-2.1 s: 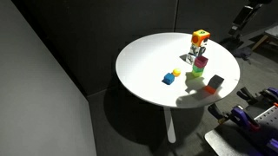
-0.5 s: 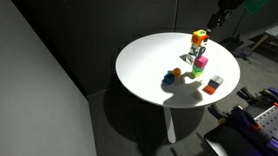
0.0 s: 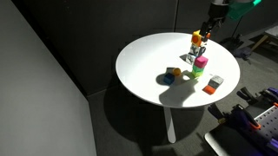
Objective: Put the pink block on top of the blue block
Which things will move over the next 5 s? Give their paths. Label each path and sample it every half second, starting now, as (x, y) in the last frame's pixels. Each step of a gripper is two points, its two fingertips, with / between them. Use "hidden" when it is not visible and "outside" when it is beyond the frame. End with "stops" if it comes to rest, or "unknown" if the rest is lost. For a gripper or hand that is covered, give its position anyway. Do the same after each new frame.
pink block: (201, 62) (201, 62) (201, 62) (201, 62) (201, 62) (201, 62) (201, 62) (201, 62) (199, 62) (197, 63) (195, 63)
gripper: (215, 33)/(204, 41) (210, 41)/(199, 48) (210, 47)/(198, 54) (213, 48)/(201, 54) (210, 50)/(199, 55) (209, 50)/(199, 55) (209, 51)/(199, 56) (207, 55)/(198, 60) (206, 57)/(196, 62) (202, 62)/(197, 65) (197, 62)/(192, 65)

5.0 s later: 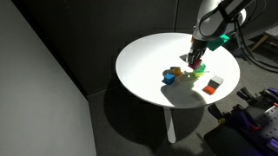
pink block: (195, 63) (190, 64) (185, 65) (178, 69) (175, 72) (173, 73) (171, 73) stops
gripper: (197, 62)/(192, 65) (192, 63)/(188, 66) (186, 63)/(182, 67) (180, 67)/(177, 72) (178, 70)/(174, 74) (176, 70)/(172, 74) (173, 72)/(169, 76) (172, 72)/(168, 76) (173, 69)/(166, 76) (173, 65)/(165, 72) (173, 62)/(164, 68)

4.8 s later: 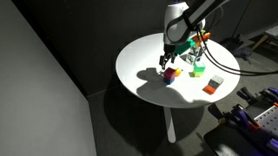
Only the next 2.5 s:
gripper: (172, 63)/(164, 69) (175, 60)/(166, 66) (184, 56)/(174, 62) (195, 50)/(185, 56) (204, 45)/(192, 51) (210, 43)/(198, 49)

